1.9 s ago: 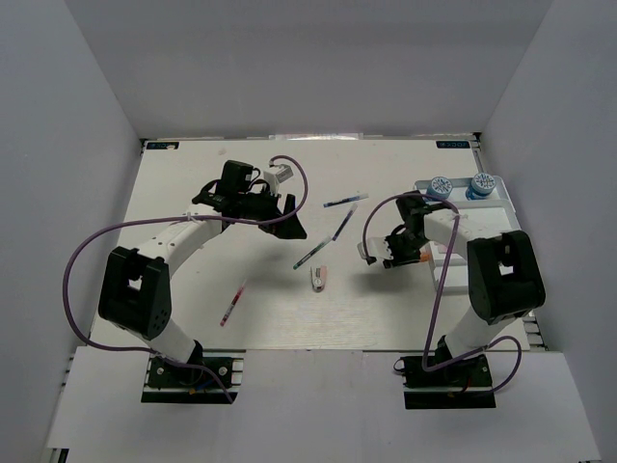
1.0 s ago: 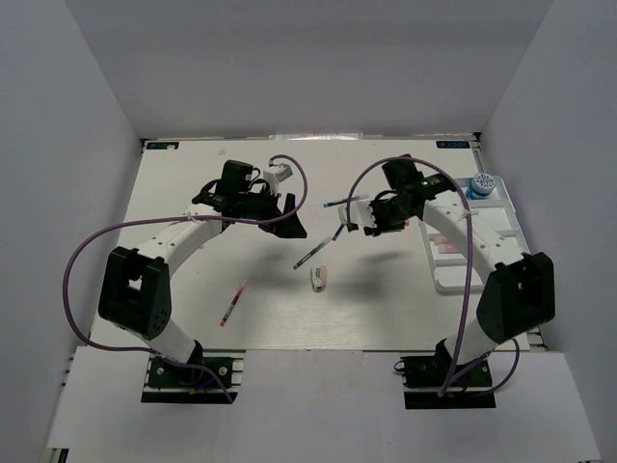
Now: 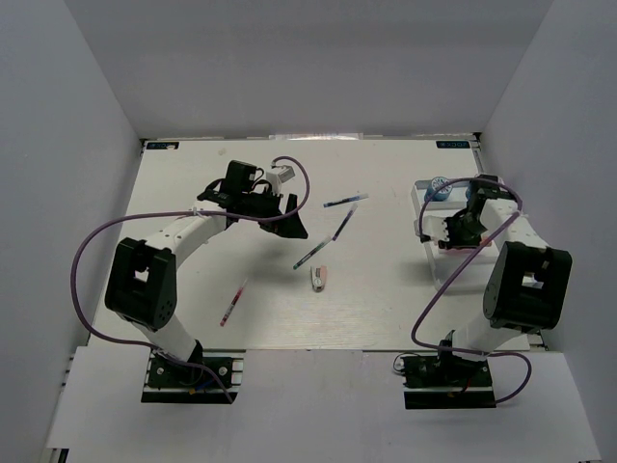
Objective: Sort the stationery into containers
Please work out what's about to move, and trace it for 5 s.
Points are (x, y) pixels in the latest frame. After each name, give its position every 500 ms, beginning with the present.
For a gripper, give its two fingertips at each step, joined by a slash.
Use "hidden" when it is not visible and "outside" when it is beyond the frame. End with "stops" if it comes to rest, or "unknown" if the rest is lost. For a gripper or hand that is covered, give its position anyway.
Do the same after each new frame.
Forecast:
pink mini stapler: (319, 278) (319, 278) (319, 278) (319, 278) (319, 278) (320, 278) (322, 280) (325, 282) (338, 286) (346, 293) (346, 295)
robot's left gripper: (291, 228)/(307, 235) (286, 230)/(303, 238) (297, 249)/(306, 255) (298, 271)/(306, 273) (300, 266)/(312, 268) (306, 263)/(318, 266) (310, 270)/(320, 272) (315, 273)/(317, 274) (335, 279)/(336, 279) (344, 288)/(345, 288) (346, 289)/(347, 289)
robot's right gripper: (458, 248)/(456, 241) (454, 243)/(453, 230) (417, 202)/(423, 194) (413, 224)/(420, 217) (412, 234)/(419, 226) (411, 236)/(418, 228) (411, 236)/(418, 228) (409, 236)/(416, 228) (393, 250)/(396, 231) (362, 294)/(350, 273) (352, 299)/(341, 285)

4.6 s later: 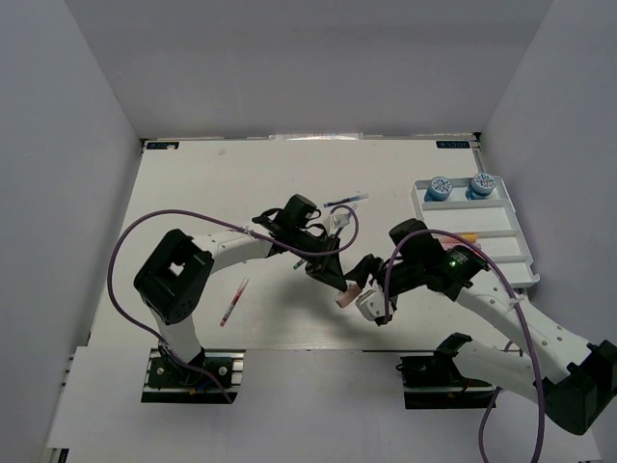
pink mini stapler: (347, 294) (346, 295) (346, 295) (347, 295) (350, 295) hidden hidden hidden hidden hidden (465, 277)
robot's left gripper: (346, 288)/(347, 288) (345, 289)/(347, 289) (345, 289)/(346, 289) (341, 291)/(347, 289) (326, 271)/(339, 265) (284, 228)/(296, 219) (283, 232)/(295, 225) (283, 233)/(296, 225) (284, 233)/(297, 226) (281, 234)/(296, 228) (256, 225)/(271, 227)
robot's right gripper: (357, 298)/(344, 278) (352, 299)/(343, 288) (353, 302)/(344, 291) (351, 298)/(346, 292) (359, 297)/(354, 290) (378, 249)/(376, 242) (457, 254)/(457, 247) (465, 275)/(464, 268) (464, 277)/(464, 270) (465, 279)/(463, 262) (462, 229)/(464, 212)

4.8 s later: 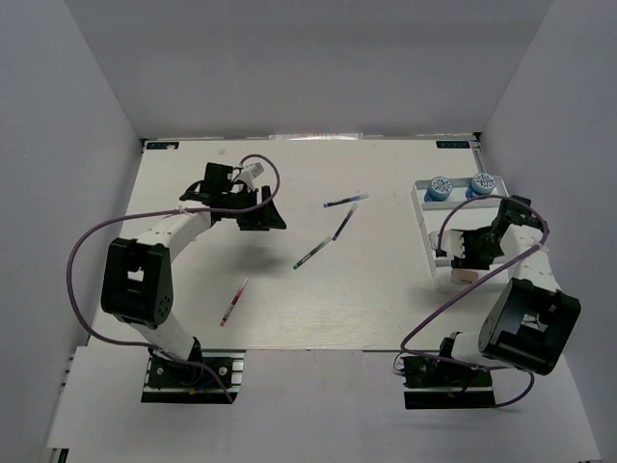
red pen: (234, 302) (234, 302) (234, 302) (234, 302) (233, 301) (244, 293) (279, 275) (309, 275) (307, 280) stops
robot's left gripper: (270, 228)/(286, 226) (230, 240)/(244, 245) (213, 282)/(221, 288) (220, 294)/(228, 303) (230, 296)/(238, 306) (236, 298)/(237, 300) (290, 262)/(291, 263) (309, 278)/(309, 278) (309, 281)/(309, 281) (309, 286)/(309, 285) (309, 286)/(309, 286)
robot's right gripper: (463, 263)/(462, 247) (442, 217)/(447, 200) (430, 224)/(436, 207) (426, 228)/(432, 211) (426, 230)/(431, 214) (422, 232)/(425, 217) (379, 238)/(379, 223) (331, 284)/(324, 271) (317, 294)/(309, 285) (303, 302)/(295, 294) (299, 308)/(292, 302)

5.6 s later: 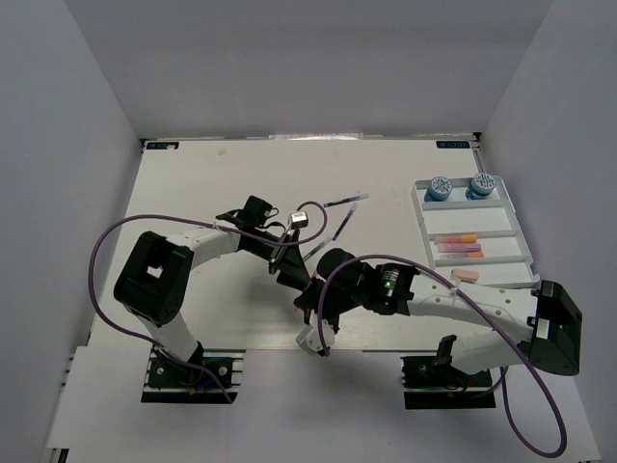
red pen: (308, 285) (322, 285) hidden hidden hidden hidden (456, 220) hidden hidden hidden (456, 220)
green pen: (312, 253) (312, 253) (312, 253) (312, 253) (312, 253) (312, 253) (312, 253) (313, 254) (313, 256) (319, 257) (334, 266)
robot's left gripper: (308, 289)/(310, 280) (276, 243)/(295, 241) (226, 208)/(255, 205) (238, 215)/(264, 221) (264, 214)/(286, 225) (270, 231)/(292, 243) (279, 245)/(296, 257) (293, 259)/(304, 268) (304, 258)/(305, 259) (312, 264)/(313, 265) (323, 274)/(324, 274)
robot's right gripper: (295, 304)/(295, 304) (306, 299)/(306, 299) (334, 224)/(334, 224) (416, 204)/(416, 204) (439, 219)/(439, 219) (442, 221)/(441, 216) (443, 209)/(443, 198) (428, 196)/(434, 184) (422, 204)/(427, 193) (384, 231)/(384, 219) (339, 265)/(334, 254)

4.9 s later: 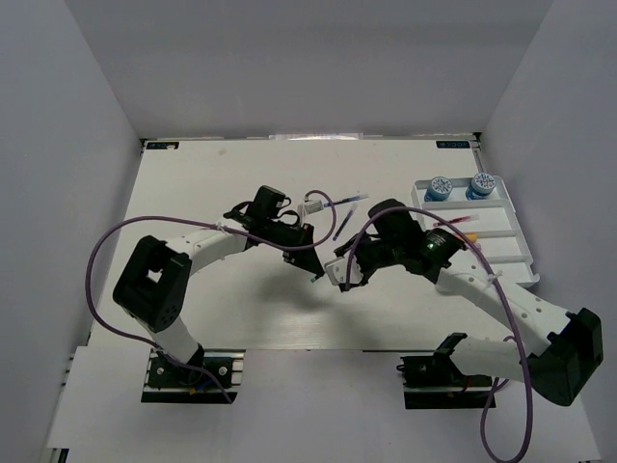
green pen: (334, 266) (334, 266) hidden hidden hidden hidden (462, 218) (462, 218) (462, 218) (462, 218) hidden
purple pen: (345, 222) (345, 222) (345, 222) (345, 222) (345, 222) (345, 222) (345, 222) (345, 222) (344, 224) (344, 232) (352, 247)
robot's left gripper: (323, 273)/(324, 273) (324, 275)/(325, 275) (317, 273)/(325, 275) (299, 244)/(310, 246) (291, 233)/(309, 240) (298, 210)/(322, 225) (326, 210)/(339, 218) (336, 223)/(348, 231) (338, 228)/(343, 231) (333, 246)/(334, 247) (358, 258)/(359, 258)
robot's right gripper: (340, 263)/(335, 251) (334, 273)/(329, 264) (336, 268)/(335, 267) (408, 212)/(408, 211) (454, 211)/(454, 210) (462, 221)/(460, 210) (461, 196)/(463, 182) (452, 201)/(455, 186) (451, 203)/(454, 188) (443, 211)/(445, 193) (379, 232)/(375, 211)

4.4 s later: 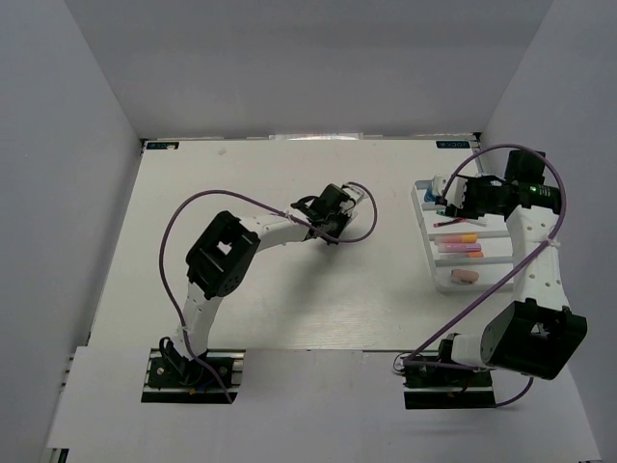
purple pen: (342, 228) (350, 243) (355, 253) (353, 249) (352, 250) hidden hidden hidden hidden (455, 220) (455, 220)
robot's left gripper: (335, 237)/(336, 238) (356, 260)/(357, 260) (350, 256)/(351, 256) (347, 254)/(347, 254) (347, 254)/(347, 253) (326, 232)/(335, 224) (312, 223)/(328, 225) (308, 223)/(325, 225) (304, 221)/(323, 223) (303, 187)/(320, 194) (315, 193)/(327, 204)
robot's right gripper: (448, 204)/(451, 189) (395, 241)/(392, 219) (365, 253)/(357, 234) (357, 261)/(350, 244) (350, 252)/(349, 248) (368, 247)/(368, 246) (441, 207)/(441, 206) (459, 207)/(459, 206) (457, 212)/(456, 209) (457, 214)/(456, 205) (458, 175)/(461, 163)

